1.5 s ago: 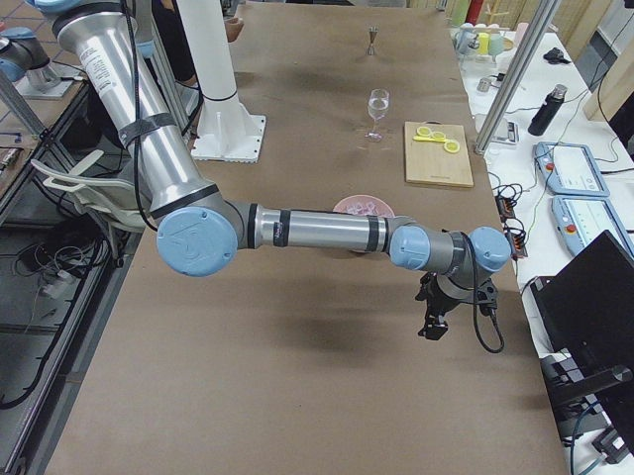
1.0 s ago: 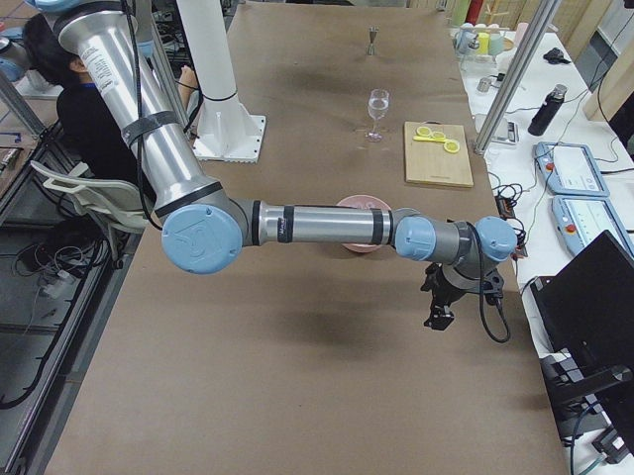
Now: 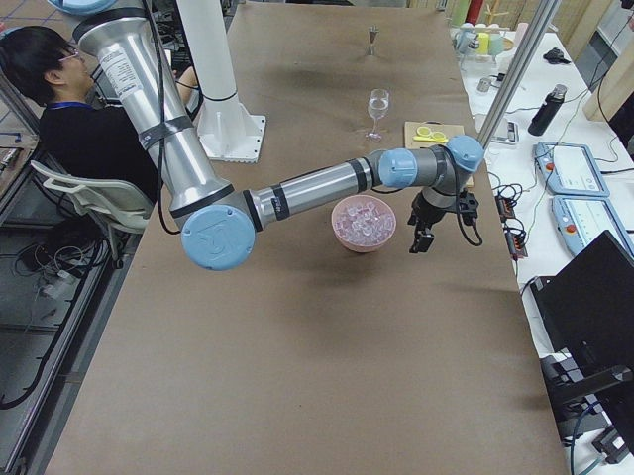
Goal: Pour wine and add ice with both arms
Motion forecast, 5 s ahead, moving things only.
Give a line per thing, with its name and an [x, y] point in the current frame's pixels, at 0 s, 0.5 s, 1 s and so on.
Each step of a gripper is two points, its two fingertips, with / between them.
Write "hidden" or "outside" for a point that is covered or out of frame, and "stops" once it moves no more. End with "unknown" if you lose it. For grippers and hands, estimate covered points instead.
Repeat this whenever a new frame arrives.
robot's left gripper: outside outside [366, 5]/[370, 12] [364, 15]/[368, 21] [365, 16]/[368, 23] [365, 23]/[367, 31] [364, 27]/[366, 36] [365, 33]/[366, 42] [367, 34]/[369, 43] stops
robot's right gripper: [411, 227]/[413, 253] [383, 201]/[383, 225] [359, 200]/[359, 221] [349, 209]/[350, 221] [348, 216]/[351, 227] [350, 220]/[353, 231] [353, 222]/[353, 225] [356, 221]/[356, 221] [355, 222]/[357, 228] stops

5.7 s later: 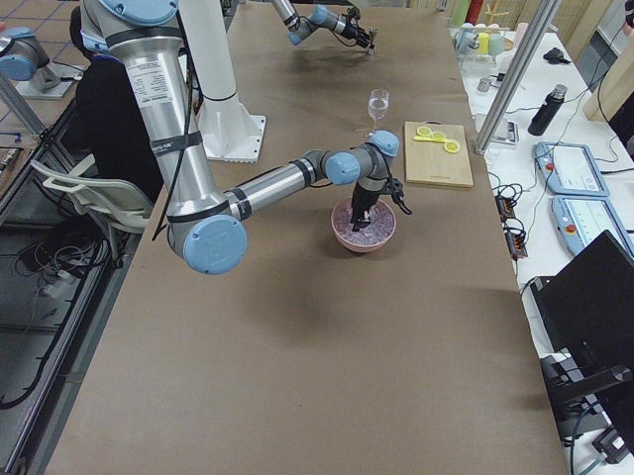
steel jigger: [372, 41] [372, 41] [372, 41] [372, 41] [373, 40] [373, 40] [375, 39] [380, 35] [387, 40] [394, 47] [385, 56]
clear ice cube: [362, 226] [364, 222] [366, 218] [368, 212] [370, 207] [376, 201] [382, 196] [386, 191] stops
robot's left gripper: [370, 40]/[372, 48] [371, 41]/[373, 48] [372, 42]/[374, 48] [373, 42]/[374, 47] [373, 42]/[374, 46] [374, 43]/[375, 45] [376, 43]/[376, 45] [382, 39]/[382, 42] [391, 33]/[391, 36] [400, 46]/[400, 50] [390, 58]/[390, 62]
robot's right gripper: [353, 224]/[355, 232] [353, 224]/[355, 230] [358, 216]/[360, 222] [363, 208]/[364, 215] [367, 199]/[369, 206] [373, 195]/[375, 201] [377, 190]/[378, 197] [379, 185]/[381, 191] stops

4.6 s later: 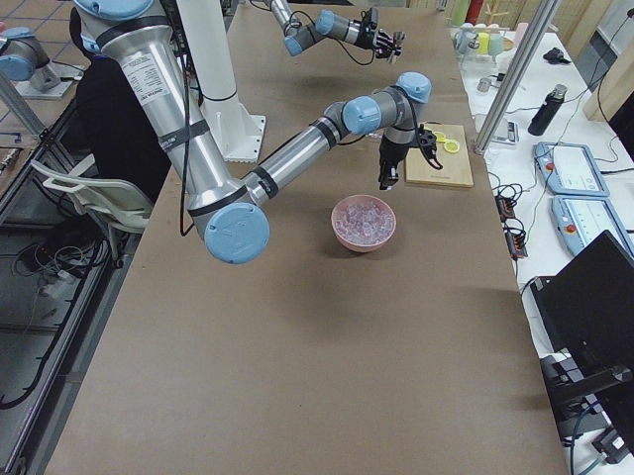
steel jigger: [395, 47] [384, 57] [380, 58] [378, 59] [378, 62] [379, 67] [379, 71] stops
robot's left gripper: [399, 48]/[399, 52] [388, 59]/[388, 64] [381, 66]/[381, 71] [379, 65]/[379, 70] [379, 68]/[378, 74] [380, 75]/[380, 80] stops

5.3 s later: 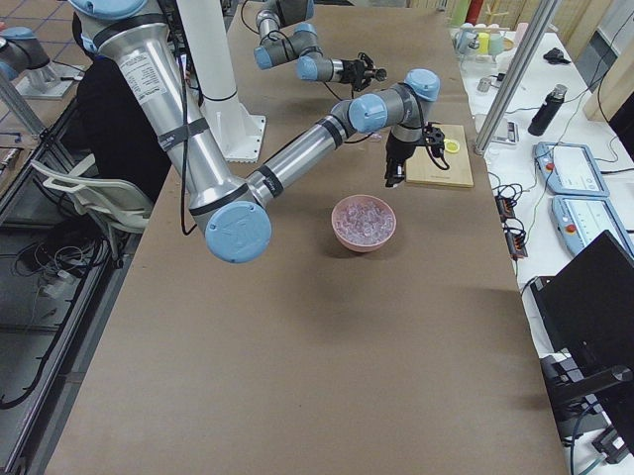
steel jigger: [379, 74] [380, 74] [381, 72] [386, 61] [391, 42] [394, 29] hidden hidden hidden hidden hidden
clear ice cube: [394, 185] [395, 185] [396, 184] [397, 183] [395, 163] [390, 140] [378, 111] [385, 88] [386, 87] [384, 92] [383, 93]
robot's left gripper: [378, 72]/[377, 77] [378, 70]/[377, 76] [379, 70]/[379, 76] [385, 67]/[385, 72] [392, 49]/[393, 54] [397, 28]/[397, 30] [392, 28]/[393, 30] [383, 26]/[383, 28] [378, 30]/[378, 32] [375, 36]/[376, 38] [375, 38]/[375, 40]
robot's right gripper: [387, 180]/[388, 186] [388, 179]/[389, 186] [388, 178]/[389, 185] [389, 178]/[390, 185] [391, 166]/[391, 172] [384, 134]/[383, 140] [375, 106]/[374, 112] [382, 84]/[381, 89] [383, 87]/[382, 92] stops

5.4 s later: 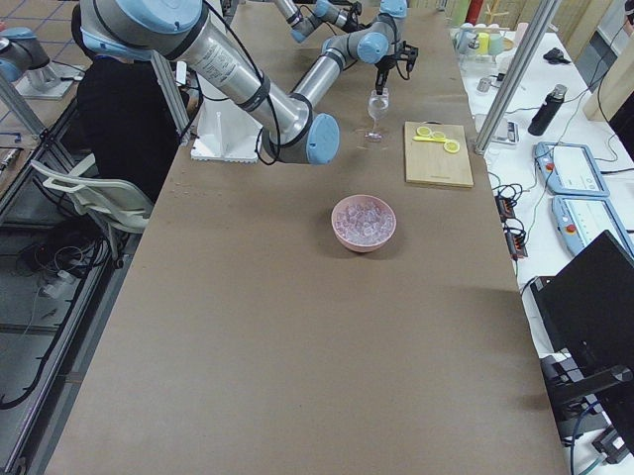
clear ice cube: [381, 94] [380, 99] [379, 104] [378, 108] stops
robot's left gripper: [374, 40]/[375, 42] [373, 43]/[373, 45] [373, 43]/[373, 45] [371, 39]/[371, 47] [370, 36]/[370, 45] [371, 29]/[371, 38] [376, 21]/[376, 30] [377, 10]/[377, 19] outside/[363, 9] outside/[352, 4] outside/[353, 5]
robot's right gripper: [381, 90]/[379, 95] [378, 90]/[377, 95] [379, 84]/[375, 97] [388, 87]/[385, 105] [405, 118]/[404, 138] [423, 172]/[425, 194] [427, 225]/[433, 252] [422, 274]/[429, 306] [418, 287]/[425, 321] stops

